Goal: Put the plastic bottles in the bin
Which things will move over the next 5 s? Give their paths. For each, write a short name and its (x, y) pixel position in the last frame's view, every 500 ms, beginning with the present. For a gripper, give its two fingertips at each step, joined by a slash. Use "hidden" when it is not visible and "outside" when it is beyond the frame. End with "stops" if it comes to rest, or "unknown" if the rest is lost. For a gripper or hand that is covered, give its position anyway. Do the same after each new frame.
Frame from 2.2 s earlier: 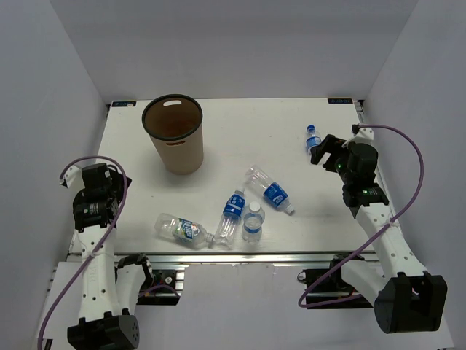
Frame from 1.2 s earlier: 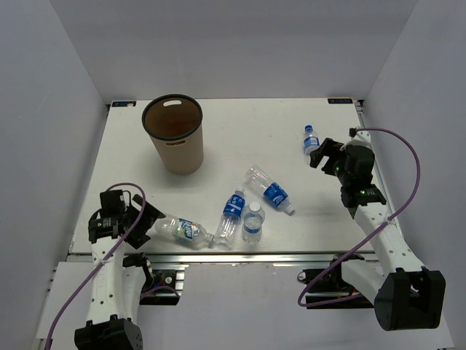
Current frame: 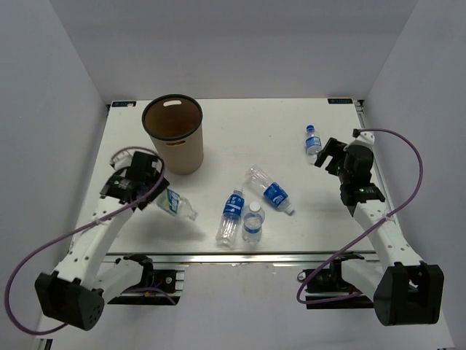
clear bottle with green-blue label: (168, 201) (160, 122) (173, 116) (184, 127) (185, 129) hidden hidden hidden (185, 129) stops
clear bottle with blue label: (269, 190) (269, 190) (270, 189) (272, 185) (267, 150) (257, 115) (249, 121) (221, 103) (184, 80) (180, 97) (177, 113)
robot's left gripper: (148, 198)/(163, 185) (125, 80)/(144, 66) (137, 101)/(161, 92) (144, 84)/(169, 73) (192, 113)/(212, 110) (229, 114)/(248, 116) (228, 103)/(247, 103) (218, 88)/(234, 85) (134, 73)/(152, 63) (135, 97)/(159, 87) (143, 81)/(169, 71)
robot's right gripper: (320, 153)/(342, 160) (303, 157)/(324, 158) (274, 182)/(290, 173) (269, 194)/(280, 187) (267, 161)/(278, 153) (251, 118)/(262, 107) (244, 136)/(251, 124) (246, 136)/(258, 119) (277, 121)/(296, 112) (296, 133)/(316, 131) (308, 143)/(328, 142)

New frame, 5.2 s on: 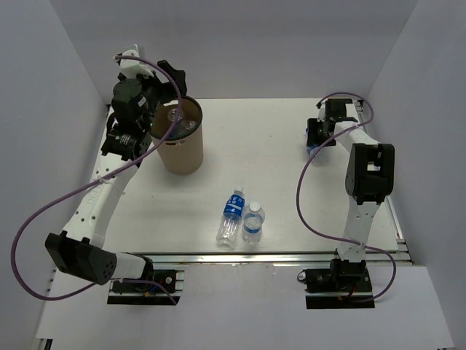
small bottle with blue cap: (314, 145) (293, 135) (269, 134) (248, 128) (197, 113) (167, 120) stops
robot's left gripper: (157, 78)/(183, 72) (199, 97)/(220, 96) (232, 112)/(252, 114) (244, 110)/(252, 110) (153, 71)/(164, 66) (132, 102)/(157, 93) (142, 90)/(171, 83) (139, 132)/(164, 121) (145, 133)/(165, 123) (144, 122)/(160, 114) (149, 105)/(172, 97)
robot's right gripper: (308, 145)/(321, 145) (291, 140)/(300, 138) (252, 136)/(258, 128) (247, 140)/(257, 127) (264, 129)/(282, 118) (271, 160)/(288, 148) (273, 163)/(292, 155) (273, 164)/(293, 156) (275, 163)/(295, 155) stops

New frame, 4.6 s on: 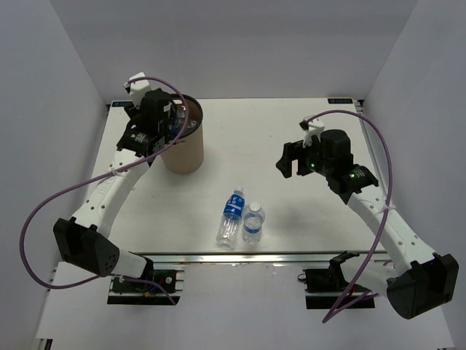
small bottle with blue cap: (165, 122) (165, 122) (166, 122) (167, 122) (167, 122) hidden (159, 127) (156, 123) hidden hidden (167, 136)
clear bottle with blue label: (231, 217) (231, 217) (231, 217) (229, 218) (224, 196) (186, 125) (174, 112) (169, 109) (167, 113) (170, 120) (173, 123)
robot's left gripper: (146, 118)/(164, 109) (165, 112)/(190, 106) (213, 174)/(235, 175) (223, 203)/(244, 206) (220, 186)/(234, 187) (168, 100)/(186, 95) (151, 94)/(168, 89) (150, 92)/(167, 87) (155, 103)/(173, 102) (149, 98)/(177, 97) (191, 97)/(217, 105)

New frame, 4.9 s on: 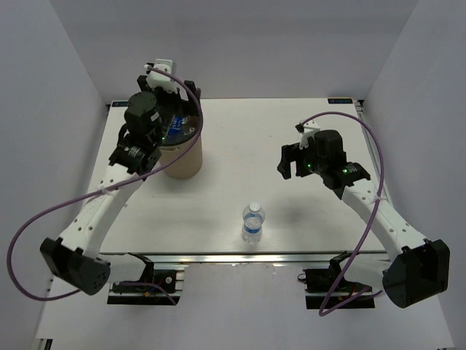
small bottle with white cap: (253, 222) (253, 222) (252, 220) (234, 189) (170, 90) hidden hidden (154, 98) (153, 105) (157, 108) (167, 101)
robot's left gripper: (171, 85)/(200, 89) (248, 187)/(267, 202) (248, 196)/(262, 206) (245, 171)/(255, 175) (149, 60)/(162, 56) (128, 75)/(140, 71) (139, 73)/(150, 70) (139, 73)/(150, 70) (138, 80)/(150, 78) (144, 83)/(156, 81) (154, 82)/(165, 81)
robot's right gripper: (278, 167)/(299, 161) (287, 163)/(309, 159) (287, 162)/(309, 158) (287, 163)/(309, 159) (287, 163)/(309, 160) stops

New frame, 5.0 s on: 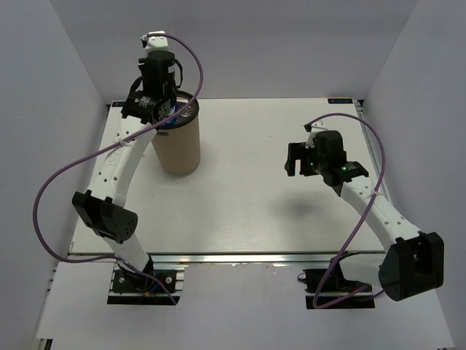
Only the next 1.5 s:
clear bottle with blue label: (167, 117) (160, 124) (159, 125) (157, 125)
small bottle with white cap: (167, 101) (171, 115) (175, 117) (175, 115)
robot's left gripper: (155, 82)/(165, 80) (151, 98)/(178, 97) (152, 96)/(180, 94) (70, 85)/(95, 67)

